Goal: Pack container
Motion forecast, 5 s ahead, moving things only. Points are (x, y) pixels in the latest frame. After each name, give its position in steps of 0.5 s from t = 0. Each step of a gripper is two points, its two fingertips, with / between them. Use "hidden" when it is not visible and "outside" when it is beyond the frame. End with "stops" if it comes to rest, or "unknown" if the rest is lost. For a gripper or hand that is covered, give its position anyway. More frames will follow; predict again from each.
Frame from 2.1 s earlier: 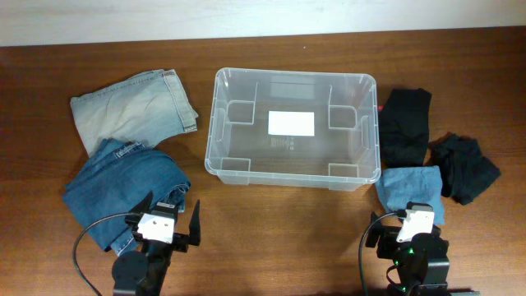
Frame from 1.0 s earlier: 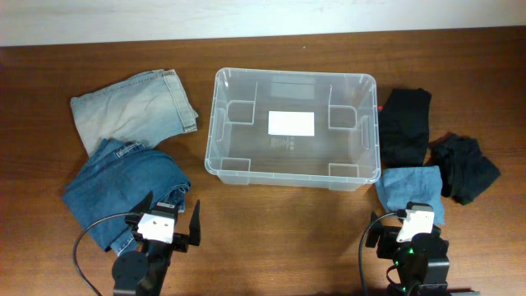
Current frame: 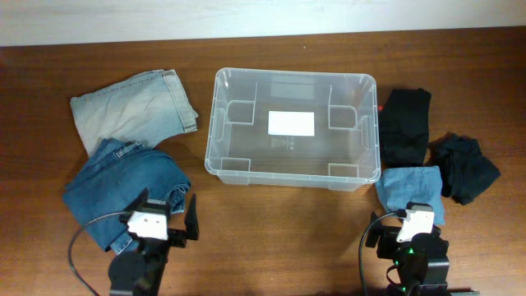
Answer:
dark blue folded jeans: (127, 196) (127, 196) (127, 196) (127, 196) (133, 194) (130, 191) (110, 159) (182, 100) (275, 86) (294, 105) (286, 122)
robot's left gripper: (148, 189)/(193, 195) (133, 140)/(180, 135) (66, 206)/(100, 172) (79, 245)/(97, 211) (95, 212)/(106, 193) (115, 214)/(117, 209) (56, 165)/(62, 162) (146, 75)/(152, 78) (273, 71)/(276, 72) (295, 97)/(299, 96) (259, 96)/(270, 94)

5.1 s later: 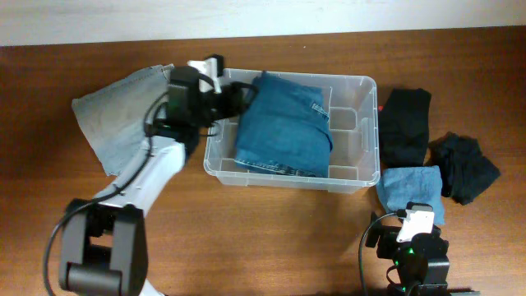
light blue folded jeans: (135, 116) (135, 116) (135, 116) (135, 116) (155, 103) (188, 80) (226, 66) (278, 84) (330, 102) (368, 116) (348, 114)
robot's left gripper: (243, 92)/(256, 88) (155, 103)/(169, 93) (70, 159)/(97, 134) (96, 159)/(114, 137) (111, 147)/(111, 147) (99, 85)/(99, 84) (236, 40)/(237, 40) (309, 105)/(310, 105) (325, 64)/(325, 64) (364, 83)/(365, 84) (337, 84)/(337, 85)

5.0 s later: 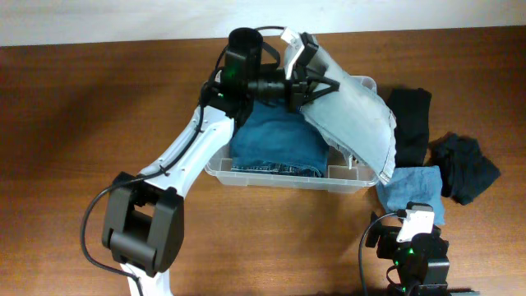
dark blue folded jeans: (279, 130) (279, 130) (279, 130) (279, 131) (275, 135) (271, 139) (257, 135) (237, 130) stops
light blue folded jeans: (348, 114) (308, 120) (284, 123) (283, 130) (278, 134) (274, 136) (260, 132) (238, 127) stops
clear plastic bin: (292, 130) (292, 130) (292, 130) (292, 130) (288, 134) (285, 137) (270, 134) (247, 128) stops
robot's left gripper: (337, 84)/(337, 85) (259, 92)/(259, 92) (239, 109)/(252, 110) (265, 103)/(281, 112) (237, 109)/(256, 117) (184, 104)/(207, 106) (195, 115)/(196, 115) (153, 114)/(176, 111) (58, 112)/(112, 103) (21, 123)/(79, 109) (21, 123)/(79, 109)

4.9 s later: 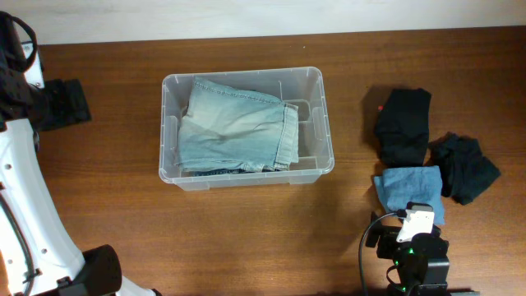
black folded garment with red tag: (404, 127) (404, 127) (404, 127) (404, 127) (404, 127) (404, 127) (402, 127) (399, 127) (361, 87) (330, 94) (300, 114)
robot's right gripper: (373, 214)/(414, 218) (373, 214)/(414, 218) (373, 214)/(414, 218) (367, 198)/(408, 199) (368, 173)/(410, 175) (388, 82)/(425, 94) (409, 112)/(431, 129) (399, 119)/(405, 123) (369, 78)/(371, 79) (265, 94)/(268, 94) (290, 108)/(299, 109)

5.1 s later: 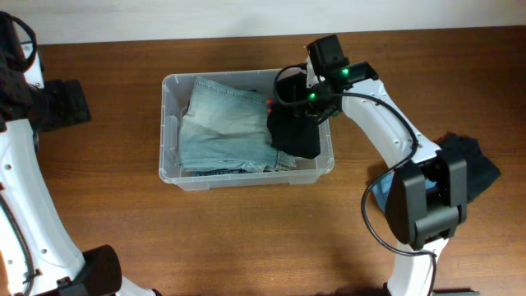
black bunched garment: (464, 168) (464, 168) (464, 168) (464, 168) (463, 168) (454, 160) (443, 150) (432, 139) (288, 99) (267, 130) (266, 131)
small blue cloth: (409, 197) (409, 197) (409, 197) (409, 197) (409, 197) (406, 197) (402, 198) stops
robot's right gripper: (292, 107)/(305, 108) (292, 86)/(294, 86) (274, 112)/(298, 110) (448, 78)/(482, 106) (474, 151)/(486, 184) (463, 164)/(471, 194) (456, 166)/(464, 181) (440, 138)/(442, 141) (305, 105)/(308, 103) (272, 133)/(286, 134) (265, 95)/(273, 94)

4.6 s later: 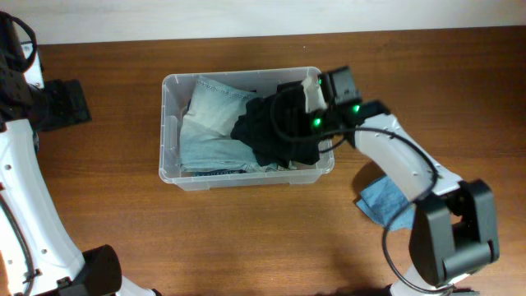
black bunched garment: (267, 130) (266, 132) (267, 132) (267, 132) (266, 131) (266, 131) (266, 131) (266, 131) (270, 131) (280, 132) (282, 132)
small blue cloth: (399, 198) (399, 198) (399, 198) (399, 199) (399, 200) (396, 189) (380, 188) (307, 96) (244, 106) (230, 121) (231, 121)
robot's right gripper: (276, 125)/(293, 125) (254, 116)/(261, 114) (267, 104)/(293, 100) (430, 124)/(465, 146) (400, 191)/(431, 215) (408, 182)/(439, 206) (390, 190)/(394, 194) (337, 72)/(337, 72) (231, 123)/(233, 123) (248, 114)/(269, 114) (227, 124)/(229, 124)

